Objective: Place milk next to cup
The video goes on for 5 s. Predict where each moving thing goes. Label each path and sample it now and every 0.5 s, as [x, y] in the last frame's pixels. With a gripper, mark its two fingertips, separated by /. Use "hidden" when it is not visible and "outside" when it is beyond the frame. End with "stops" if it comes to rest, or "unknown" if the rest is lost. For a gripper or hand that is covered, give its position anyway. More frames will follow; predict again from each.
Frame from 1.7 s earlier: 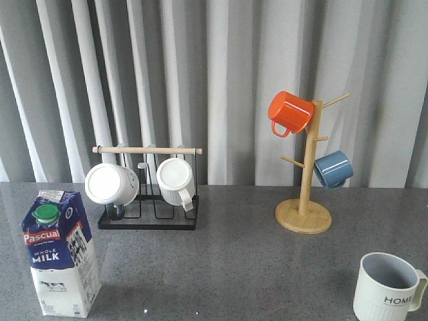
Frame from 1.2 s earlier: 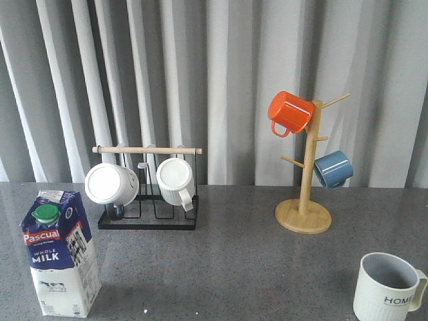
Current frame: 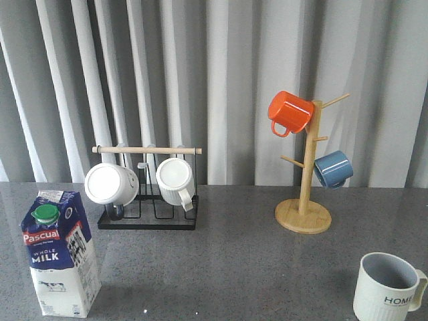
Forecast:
white HOME mug: [389, 288] [389, 288] [389, 288] [389, 288] [389, 288] [389, 288] [389, 288] [389, 288] [389, 288] [376, 280] [323, 269]
robot's right gripper: outside outside outside outside outside outside outside outside [424, 299]/outside [420, 285]/[422, 285] [354, 270]/[356, 270]

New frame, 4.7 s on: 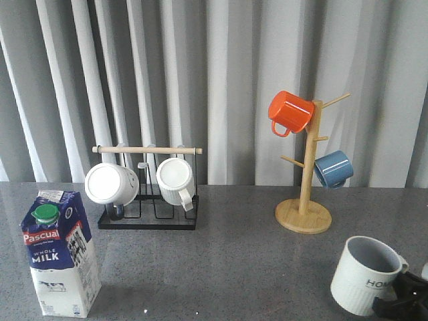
white HOME mug: [366, 276] [295, 264] [266, 274] [261, 275] [258, 276] stops
robot's right gripper: [396, 277]/[398, 277] [323, 262]/[324, 262] [290, 274]/[292, 274] [291, 275]/[293, 275] [281, 272]/[297, 270] [304, 293]/[322, 289] [355, 287]/[375, 281] outside outside outside outside

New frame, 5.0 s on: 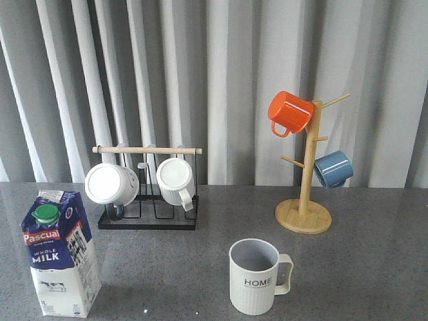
robot's left gripper: outside outside outside outside outside/[6, 301] outside/[42, 268] [21, 235]/[67, 237] [10, 224]/[58, 224] [26, 220]/[72, 220] [41, 226]/[69, 226] [46, 226]/[66, 226]

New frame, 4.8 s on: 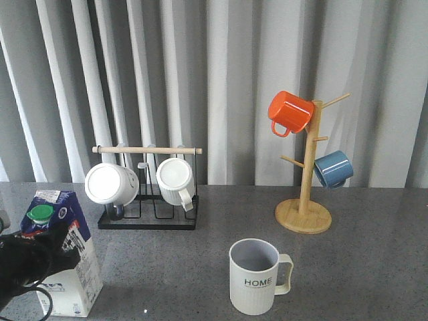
blue and white milk carton: [62, 253] [75, 237] [88, 222] [140, 214] [182, 242] [191, 252] [193, 254] [196, 254] [197, 254] [196, 259] [196, 259]
robot's left gripper: [46, 226]/[66, 226] [46, 226]/[66, 225] [59, 196]/[80, 195] [118, 173]/[141, 172] [176, 213]/[197, 211] [178, 222]/[199, 220] [183, 225]/[204, 224] [187, 225]/[208, 224] [187, 225]/[208, 224] [180, 229]/[224, 229] [179, 188]/[225, 189]

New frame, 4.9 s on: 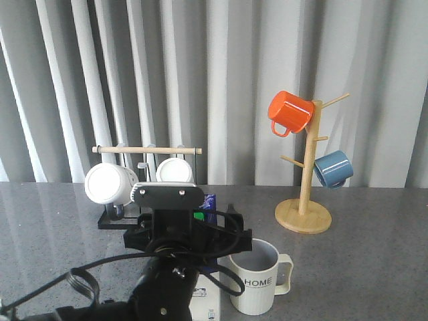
robot's left gripper: [178, 206]/[225, 206] [144, 123]/[151, 123] [80, 129]/[80, 129] [189, 107]/[189, 107] [8, 182]/[8, 182] outside outside outside stops

